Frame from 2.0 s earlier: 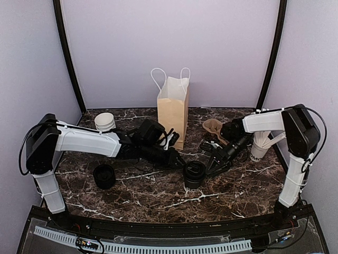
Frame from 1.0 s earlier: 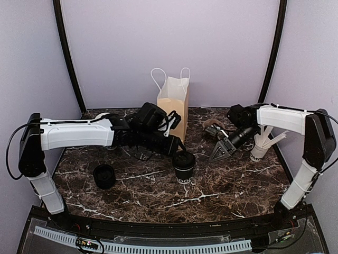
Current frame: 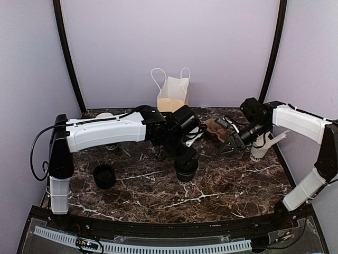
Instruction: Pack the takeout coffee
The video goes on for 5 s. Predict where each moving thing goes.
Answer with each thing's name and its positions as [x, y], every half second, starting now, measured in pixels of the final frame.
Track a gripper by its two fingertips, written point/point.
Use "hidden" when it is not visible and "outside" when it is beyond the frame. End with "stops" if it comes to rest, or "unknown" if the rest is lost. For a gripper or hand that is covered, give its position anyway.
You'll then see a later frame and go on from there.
black lidded coffee cup: [186, 169] [186, 169] [186, 169] [186, 169] [180, 168] [149, 161] [125, 149] [126, 152] stops
robot's left gripper: [183, 154]/[195, 165] [183, 152]/[199, 167] [182, 152]/[198, 167] [182, 155]/[196, 171] [180, 156]/[193, 169] [135, 148]/[149, 158] [117, 138]/[132, 144] [119, 121]/[137, 127] [144, 85]/[159, 82] [160, 94]/[166, 93] [162, 93]/[162, 93]
robot's right gripper: [218, 155]/[220, 152] [218, 155]/[220, 153] [218, 155]/[220, 152] [218, 155]/[220, 152] [218, 155]/[220, 153] [219, 155]/[221, 153] [219, 155]/[222, 152] [219, 145]/[223, 142] [221, 139]/[226, 135] stops

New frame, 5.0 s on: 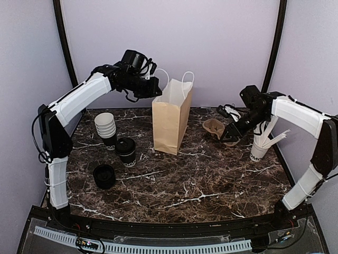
brown paper bag with white handles: [172, 116] [165, 133] [166, 148] [165, 153] stops
brown pulp cup carrier: [221, 132] [221, 132] [221, 132] [221, 132] [221, 132] [221, 132] [220, 133] [220, 133] [220, 130] [215, 105] [196, 78]
robot's left gripper: [161, 94]/[161, 94] [150, 104]/[150, 104] [152, 120]/[152, 120] [150, 122]/[154, 122] [149, 122]/[154, 122] [149, 122]/[153, 122] [149, 125]/[153, 126] [149, 126]/[154, 127] [149, 127]/[153, 128] [145, 118]/[150, 119] [139, 125]/[145, 126]
robot's right gripper: [221, 141]/[227, 137] [221, 132]/[226, 129] [220, 134]/[225, 131] [220, 134]/[225, 130] [219, 131]/[225, 128] [220, 132]/[225, 129] [218, 135]/[224, 132] [217, 135]/[223, 132] [218, 134]/[222, 131] [216, 103]/[220, 100] [197, 80]/[200, 74]

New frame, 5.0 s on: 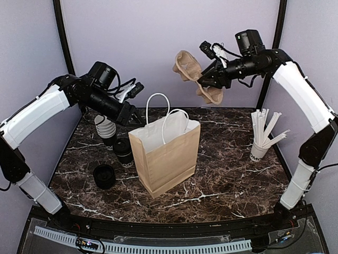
brown paper bag with white handles: [165, 153] [165, 153] [165, 153] [168, 155] [170, 156] [170, 156] [170, 156] [170, 156] [177, 156] [180, 156] [181, 154]
brown pulp cup carrier: [198, 78] [177, 74] [164, 94] [158, 115] [158, 99] [159, 111] [160, 119] [164, 126] [173, 128] [175, 124] [177, 120]
robot's left gripper: [139, 124]/[145, 125] [147, 127]/[152, 128] [156, 123]/[160, 124] [168, 121]/[169, 121] [176, 116]/[176, 116] [168, 109]/[173, 111] [139, 91]/[149, 92] [125, 110]/[137, 107] [128, 130]/[142, 124] [133, 131]/[146, 125] [138, 122]/[148, 119]
robot's right gripper: [199, 82]/[201, 76] [181, 79]/[182, 72] [168, 100]/[166, 92] [164, 123]/[160, 115] [162, 104]/[161, 96] [163, 117]/[161, 109] [162, 123]/[161, 116] [166, 130]/[165, 123] [174, 133]/[174, 125] [176, 129]/[177, 122] [179, 125]/[180, 118]

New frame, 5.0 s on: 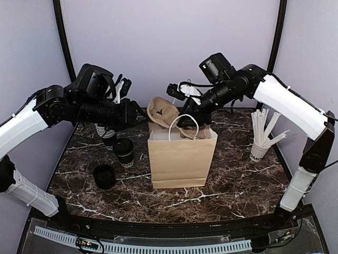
brown paper bag with white handles: [181, 154] [187, 152] [188, 153] [188, 154] [191, 155] [191, 155] [191, 155] [190, 154] [189, 154] [190, 153] [192, 153]
brown pulp cup carrier: [177, 120] [183, 123] [184, 123] [186, 127] [189, 129] [189, 128] [189, 128] [189, 128] [191, 131] [191, 133] [193, 138]
robot's left gripper: [138, 122]/[148, 119] [148, 121]/[157, 120] [148, 119]/[157, 118] [137, 112]/[146, 111] [157, 114]/[166, 114] [157, 127]/[166, 127] [159, 131]/[165, 131] [160, 132]/[161, 132] [156, 131]/[157, 131] [158, 129]/[159, 129] [159, 130]/[160, 130]
robot's right gripper: [179, 125]/[180, 118] [184, 128]/[185, 121] [184, 128]/[185, 122] [187, 133]/[187, 127] [189, 134]/[189, 128] [188, 132]/[188, 126] [188, 131]/[188, 126] [189, 131]/[189, 126] [194, 136]/[193, 130] [193, 139]/[193, 133] [194, 144]/[195, 138]

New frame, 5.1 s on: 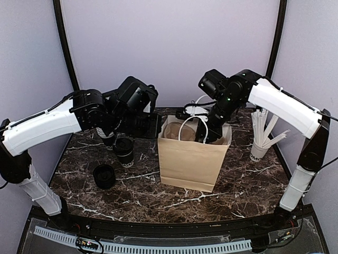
brown paper bag with white handles: [192, 152] [194, 152] [196, 152] [196, 152] [194, 152] [194, 152] [193, 151] [195, 161] [201, 185] [201, 189] [201, 189]
brown pulp cup carrier: [194, 139] [196, 144] [196, 151] hidden hidden hidden hidden hidden hidden hidden hidden
robot's left gripper: [159, 129]/[160, 130] [163, 129]/[164, 129] [167, 129]/[167, 129] [167, 130]/[168, 131] [165, 132]/[166, 133] [165, 132]/[166, 132] [159, 109]/[168, 109] [162, 95]/[173, 99] [187, 103]/[194, 109] [182, 109]/[188, 115] [206, 130]/[206, 143]
robot's right gripper: [196, 145]/[197, 139] [196, 149]/[198, 143] [198, 157]/[199, 150] [195, 160]/[197, 153] [193, 166]/[195, 159] [190, 163]/[193, 150] [187, 144]/[190, 130] [189, 122]/[191, 105] [197, 114]/[198, 97] [199, 110]/[201, 95] [218, 101]/[223, 89]

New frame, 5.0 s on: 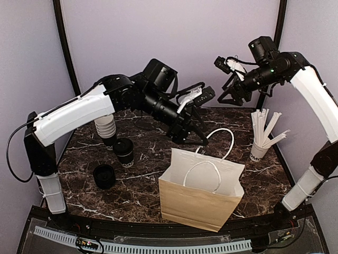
brown paper bag with white handles: [201, 189] [200, 181] [188, 157] [181, 151] [178, 146] [175, 141] [174, 133] [172, 114] [170, 108] [173, 116] [177, 136]
robot's left gripper: [206, 130]/[206, 143] [211, 141]/[211, 141] [183, 115]/[183, 115] [181, 110]/[181, 110] [180, 104]/[180, 104] [175, 102]/[175, 102] [170, 95]/[171, 95] [164, 56]/[165, 56] [163, 58]/[163, 58] [164, 65]/[164, 65] [159, 67]/[168, 69]
robot's right gripper: [218, 101]/[223, 89] [224, 100]/[225, 87] [220, 115]/[213, 98] [197, 121]/[197, 120] [197, 119]/[193, 104] [185, 123]/[183, 110] [177, 96]/[177, 96] [182, 56]/[182, 55] [180, 58]/[180, 58] [179, 58]/[179, 58] [177, 66]/[178, 60]

